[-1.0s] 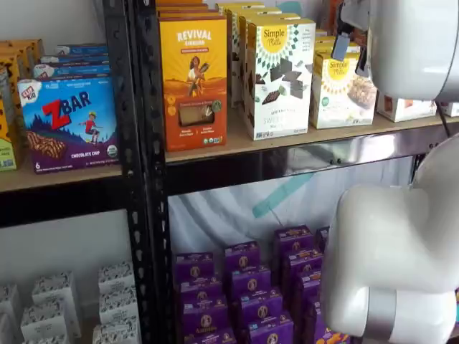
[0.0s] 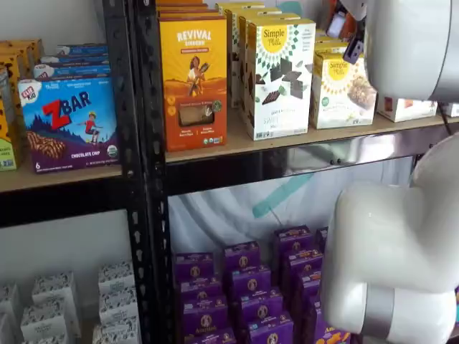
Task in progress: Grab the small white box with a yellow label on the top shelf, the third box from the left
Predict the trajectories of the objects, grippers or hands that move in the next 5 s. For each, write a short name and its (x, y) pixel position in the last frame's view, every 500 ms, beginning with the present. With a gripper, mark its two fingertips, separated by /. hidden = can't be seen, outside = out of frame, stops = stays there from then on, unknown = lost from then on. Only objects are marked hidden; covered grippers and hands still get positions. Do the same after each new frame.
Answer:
small white box with yellow label: (344, 90) (344, 90) (344, 90) (344, 90) (344, 90) (344, 90) (345, 90) (346, 91) (348, 91) (349, 92) (356, 92)
white gripper with black fingers: (333, 36)/(349, 62) (330, 44)/(347, 68) (327, 53)/(345, 73) (329, 57)/(348, 76) (329, 60)/(349, 78) (330, 64)/(347, 81) (332, 68)/(345, 81) (334, 70)/(344, 80) (336, 70)/(345, 80) (337, 70)/(347, 80) (345, 69)/(354, 79)

